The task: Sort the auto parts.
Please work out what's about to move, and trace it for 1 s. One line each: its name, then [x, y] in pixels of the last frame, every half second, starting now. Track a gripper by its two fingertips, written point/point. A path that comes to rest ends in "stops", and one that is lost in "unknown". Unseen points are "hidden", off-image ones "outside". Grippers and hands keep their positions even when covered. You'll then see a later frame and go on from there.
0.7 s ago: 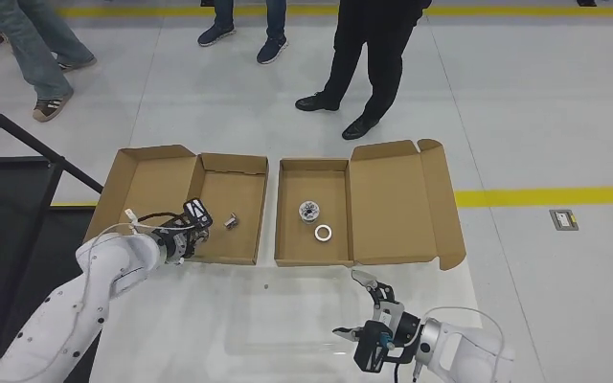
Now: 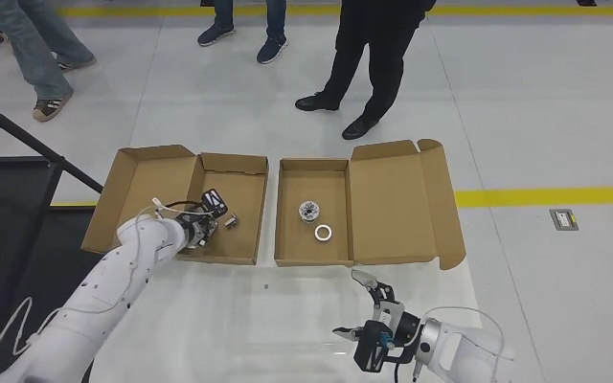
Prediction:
robot's left gripper: [208, 221]/[213, 229] [210, 219]/[216, 227] [207, 208]/[221, 228]

